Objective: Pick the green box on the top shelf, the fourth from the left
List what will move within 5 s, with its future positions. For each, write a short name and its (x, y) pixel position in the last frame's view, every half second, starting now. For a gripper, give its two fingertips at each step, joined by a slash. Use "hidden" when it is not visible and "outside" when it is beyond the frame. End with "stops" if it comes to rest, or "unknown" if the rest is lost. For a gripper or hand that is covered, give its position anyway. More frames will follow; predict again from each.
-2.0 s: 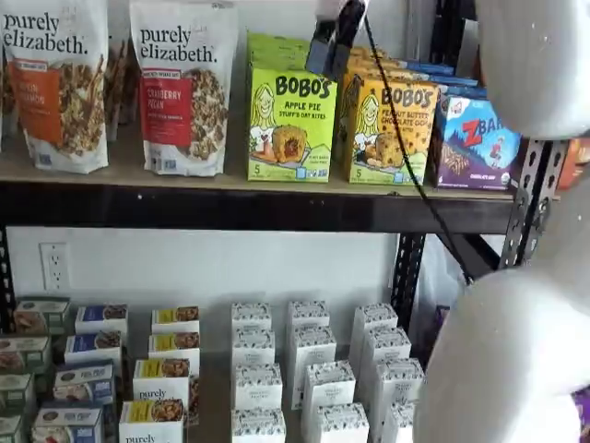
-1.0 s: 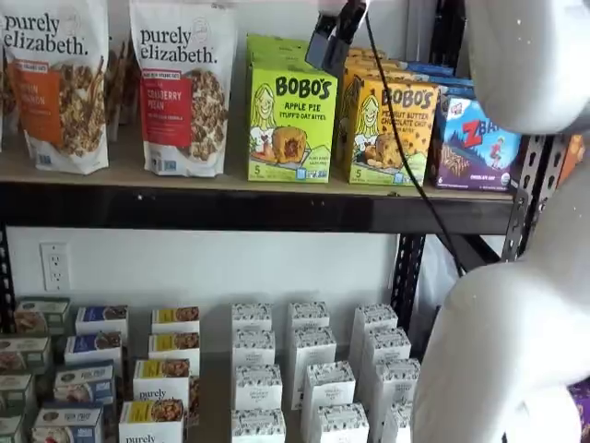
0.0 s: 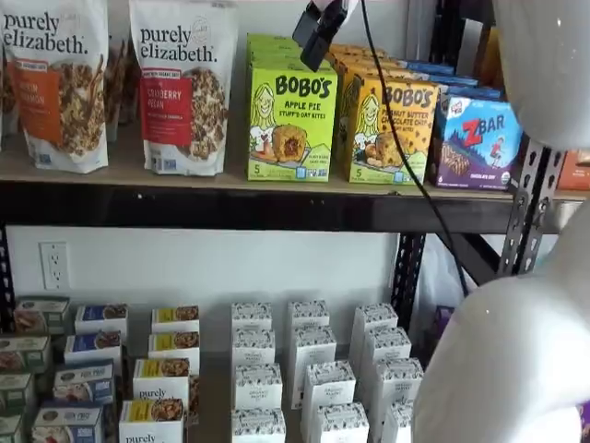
robot gripper: (309, 68)/(299, 42) (305, 69)/(296, 42) (301, 70)/(293, 42) (298, 71)/(290, 44) (296, 76)/(288, 52) (295, 85)/(286, 61) (292, 94)/(286, 68) (290, 100)/(285, 73) (288, 106)/(285, 78) stops

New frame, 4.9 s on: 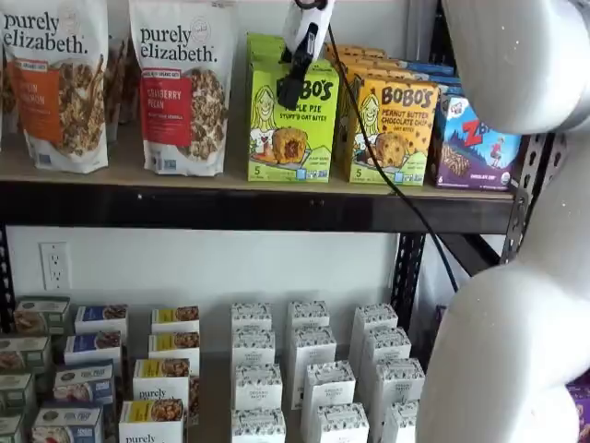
green Bobo's apple pie box: (291, 123) (291, 123) (291, 123) (291, 122) (295, 119) (302, 117) (308, 118) (318, 124) (329, 135) (336, 148) (347, 160)
robot gripper: (287, 107)/(285, 81) (285, 106)/(284, 83) (281, 106)/(283, 92) (282, 104)/(284, 92) (285, 101)/(287, 90) (292, 98)/(294, 87) (300, 98)/(301, 87) (311, 105)/(312, 94) (321, 117)/(321, 105) (329, 130)/(329, 117) (341, 144)/(341, 131)

